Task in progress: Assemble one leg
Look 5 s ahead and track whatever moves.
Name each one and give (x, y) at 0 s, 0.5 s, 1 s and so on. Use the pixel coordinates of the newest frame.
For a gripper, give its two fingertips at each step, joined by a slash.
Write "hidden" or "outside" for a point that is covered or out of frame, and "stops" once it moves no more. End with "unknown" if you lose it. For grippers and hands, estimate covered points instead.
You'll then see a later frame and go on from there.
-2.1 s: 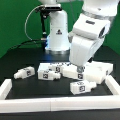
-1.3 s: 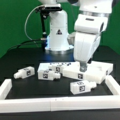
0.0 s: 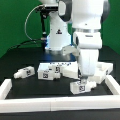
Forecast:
white table leg: (83, 87) (83, 87) (75, 84) (56, 81) (44, 84) (35, 85) stops
gripper: (83, 84)/(80, 76) (82, 93)/(79, 84) (80, 90)/(79, 86) (44, 82)/(44, 79) (40, 84)/(41, 80) (31, 88)/(32, 84) (33, 81)/(38, 74) (53, 69)/(60, 63) (72, 67)/(80, 62) (69, 77)/(77, 72) (82, 80)/(86, 76)

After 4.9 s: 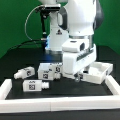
white square tabletop: (89, 71) (88, 71) (90, 63) (91, 60) (92, 61) (89, 64) (81, 72) (86, 82) (88, 87) (89, 89) (89, 89)
gripper: (80, 81)/(86, 76) (84, 78)/(85, 78) (82, 68)/(82, 67) (78, 65)/(79, 64) (64, 62)/(66, 62) (59, 66)/(61, 66) (55, 73)/(57, 73) (58, 85)/(60, 85) (61, 89)/(63, 89) (62, 92)/(64, 92) (60, 92)/(67, 92)

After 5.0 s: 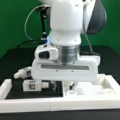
gripper: (60, 92)/(67, 92) (54, 71)/(74, 70) (52, 71)/(72, 70) (49, 62)/(68, 62) (59, 59)/(77, 58) (67, 56)/(81, 54) (64, 57)/(75, 55) (62, 60)/(72, 56) (60, 60)/(71, 57) (57, 65)/(67, 61) (56, 70)/(67, 66)

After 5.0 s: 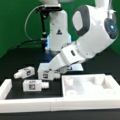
white table leg: (58, 68) (58, 68) (67, 61) (74, 60) (82, 58) (90, 56) (91, 55) (100, 57) (108, 59) (111, 64) (110, 72)
gripper: (56, 70)/(67, 66) (58, 69)/(65, 67) (67, 62)/(73, 61) (73, 59)/(79, 59) (83, 49)/(90, 49) (92, 46)/(100, 46) (89, 49)/(97, 48) (90, 48)/(99, 48) (107, 53)/(116, 52) (105, 56)/(114, 55) (105, 66)/(114, 65)

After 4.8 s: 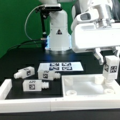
white table leg: (111, 70) (110, 74) (110, 78) (110, 81) (110, 80) (110, 80) (110, 80) (110, 81) stops
gripper: (106, 63)/(114, 62) (105, 68)/(113, 67) (105, 73)/(114, 72) (105, 74)/(113, 73) (100, 74)/(115, 72) (101, 72)/outside (99, 75)/(119, 72) (103, 74)/(117, 73) (105, 74)/(115, 75) (105, 73)/(112, 76) (101, 73)/outside

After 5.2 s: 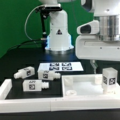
gripper: (100, 74)/outside (102, 76)/outside (106, 76)/(117, 76) (107, 76)/(114, 78) (105, 74)/(117, 78) (98, 75)/outside (101, 76)/outside (106, 76)/(116, 76) (104, 75)/(113, 77) (106, 75)/(111, 78) (101, 74)/outside

